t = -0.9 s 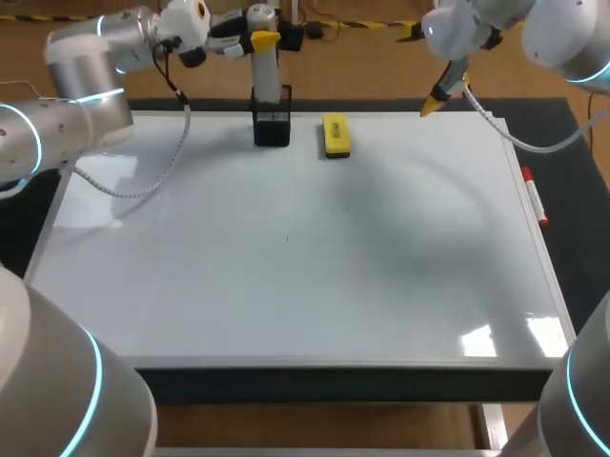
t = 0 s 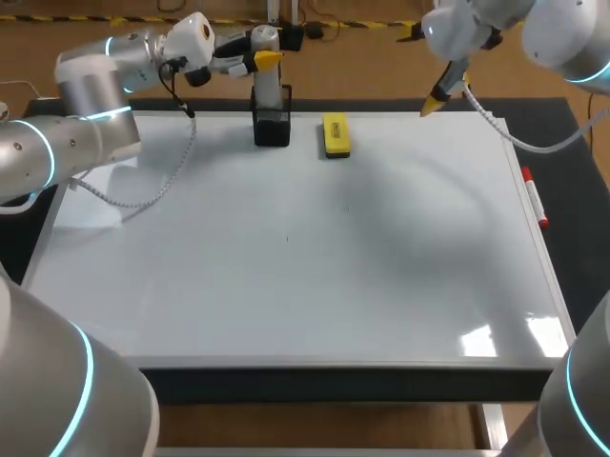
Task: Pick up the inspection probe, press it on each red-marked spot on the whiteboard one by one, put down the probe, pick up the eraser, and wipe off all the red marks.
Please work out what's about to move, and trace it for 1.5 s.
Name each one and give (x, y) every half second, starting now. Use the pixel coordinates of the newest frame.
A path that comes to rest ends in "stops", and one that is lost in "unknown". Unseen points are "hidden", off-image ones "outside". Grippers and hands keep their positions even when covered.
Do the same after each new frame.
gray cylindrical inspection probe: (268, 77) (269, 86) (269, 92) (270, 96)
robot's left gripper: (275, 41) (277, 51) (278, 59) (278, 60)

